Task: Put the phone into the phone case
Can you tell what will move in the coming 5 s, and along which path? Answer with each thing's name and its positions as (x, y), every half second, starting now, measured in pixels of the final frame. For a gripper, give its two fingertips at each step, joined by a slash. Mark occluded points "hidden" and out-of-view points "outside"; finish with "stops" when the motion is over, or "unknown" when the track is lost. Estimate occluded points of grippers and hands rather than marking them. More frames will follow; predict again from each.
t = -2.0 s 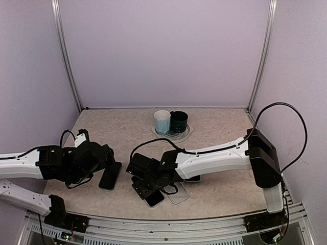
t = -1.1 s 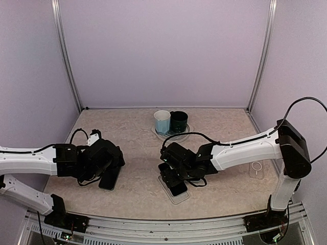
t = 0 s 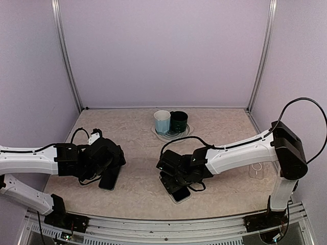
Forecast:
robot's left gripper: (101, 159)/(122, 153) (100, 160)/(121, 153) (101, 160)/(122, 154) (120, 166)/(138, 161) (150, 172)/(166, 167) (160, 176)/(172, 170) (161, 175)/(173, 168) (159, 175)/(173, 169) (161, 178)/(172, 174) stops
robot's right gripper: (166, 185)/(180, 177) (162, 190)/(181, 179) (165, 197)/(184, 186) (167, 194)/(182, 186) (168, 189)/(182, 181) (168, 180)/(176, 176) (168, 185)/(187, 177) (181, 178)/(191, 174) (187, 186)/(191, 184) (185, 184)/(185, 184) (184, 186)/(184, 186)

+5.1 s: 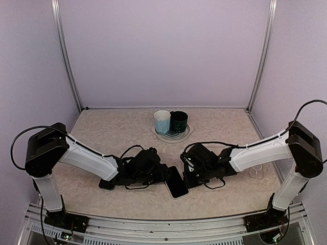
black phone with silver edge: (176, 182) (176, 182) (176, 182) (176, 182) (177, 182) (177, 182) (177, 182) (177, 182) (177, 182) (176, 182) (179, 171)
frosted translucent phone case: (176, 183) (176, 183) (176, 183) (176, 183) (177, 182) (177, 182) (177, 182) (177, 183) (177, 183) (176, 183) (179, 171)
robot's left gripper: (160, 176)/(171, 174) (160, 177)/(169, 175) (160, 177)/(167, 175) (161, 178)/(165, 177) (163, 176)/(167, 175) (157, 174)/(165, 174) (162, 174)/(169, 173) (150, 171)/(163, 170) (131, 162)/(146, 158) (130, 164)/(145, 161) (130, 165)/(145, 162)
robot's right gripper: (184, 186)/(184, 186) (182, 181)/(184, 181) (172, 168)/(174, 167) (172, 169)/(172, 169) (174, 167)/(174, 167) (177, 166)/(182, 164) (178, 166)/(178, 166) (173, 171)/(184, 167) (167, 188)/(186, 180) (167, 185)/(183, 179) (171, 169)/(187, 166)

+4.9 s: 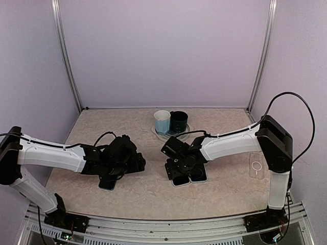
black phone with silver edge: (178, 171) (181, 164) stops
frosted translucent phone case: (178, 172) (181, 165) stops
clear phone case with white ring: (256, 166) (256, 166) (256, 166) (256, 166) (256, 166) (256, 166) (254, 166) (198, 159) (160, 185) stops
black phone with teal edge: (110, 176) (110, 176) (110, 176) (110, 176) (110, 176) (110, 176) (110, 176) (110, 176) (111, 176) (113, 175) (119, 177)
robot's left gripper: (130, 165)/(145, 162) (129, 165)/(144, 162) (128, 166)/(143, 163) (127, 164)/(142, 161) (124, 161)/(140, 158) (120, 159)/(135, 156) (118, 160)/(134, 157) (110, 156)/(127, 151) (100, 171)/(119, 165) (101, 178)/(119, 172) (112, 180)/(131, 179)
robot's right gripper: (170, 173)/(186, 169) (173, 161)/(189, 161) (174, 153)/(194, 152) (247, 154)/(260, 159) (248, 159)/(257, 162) (250, 162)/(256, 164) (248, 161)/(248, 161) (182, 153)/(182, 153) (149, 183)/(149, 183) (144, 179)/(155, 176) (147, 173)/(158, 169)

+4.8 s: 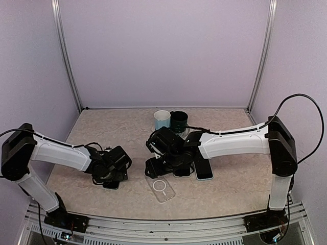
black phone with teal edge: (114, 175) (129, 180) (133, 182) (129, 182) (126, 184) (125, 188) (125, 191) (126, 191) (129, 191) (138, 193) (141, 193)
robot's left gripper: (105, 177)/(124, 175) (121, 185)/(141, 183) (88, 154)/(105, 143) (87, 153)/(106, 145) (87, 156)/(106, 148) (86, 156)/(106, 148) (86, 158)/(105, 150) (107, 184)/(115, 182) (107, 193)/(112, 191) (123, 191)/(128, 190) (125, 201)/(129, 201)
robot's right gripper: (146, 174)/(157, 171) (150, 166)/(162, 163) (127, 170)/(146, 163) (118, 179)/(135, 171) (117, 191)/(133, 178) (124, 191)/(135, 182) (141, 202)/(152, 191) (135, 189)/(146, 181) (135, 181)/(146, 175) (141, 179)/(153, 173) (154, 183)/(156, 183)

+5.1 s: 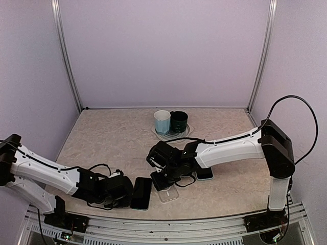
clear phone case with white ring: (164, 185) (164, 185) (165, 185) (168, 185) (171, 185) stops
black phone with teal edge: (142, 193) (147, 194) (150, 194) (149, 194) (149, 194) (149, 194) (150, 194) (152, 194) (150, 190) (166, 176) (172, 183)
robot's left gripper: (126, 201)/(130, 201) (134, 203)/(138, 203) (131, 195)/(138, 194) (109, 172)/(124, 170) (109, 171)/(124, 169) (101, 166)/(117, 162) (101, 166)/(117, 163) (101, 166)/(117, 163) (101, 166)/(117, 163) (103, 166)/(119, 163) (104, 167)/(120, 164)
robot's right gripper: (155, 186)/(155, 186) (155, 188)/(156, 187) (149, 185)/(156, 183) (146, 188)/(156, 184) (138, 191)/(157, 182) (137, 196)/(155, 186) (141, 197)/(157, 188) (143, 196)/(157, 188) (138, 189)/(152, 182) (156, 175)/(171, 168) (163, 181)/(178, 175)

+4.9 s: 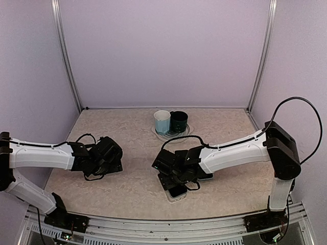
robot's left gripper: (104, 167)/(120, 164) (104, 167)/(120, 164) (104, 168)/(120, 165) (104, 167)/(120, 165) (104, 168)/(120, 165) (105, 168)/(121, 165) (113, 168)/(130, 166) (131, 168)/(149, 164) (147, 176)/(162, 170) (155, 178)/(165, 172) (163, 174)/(165, 173)
robot's right gripper: (163, 181)/(178, 175) (161, 183)/(176, 177) (162, 183)/(177, 178) (162, 185)/(178, 179) (159, 190)/(179, 182) (163, 194)/(182, 186) (164, 193)/(179, 186) (165, 192)/(179, 185) (164, 188)/(179, 182) (163, 185)/(178, 179) (161, 185)/(175, 179)

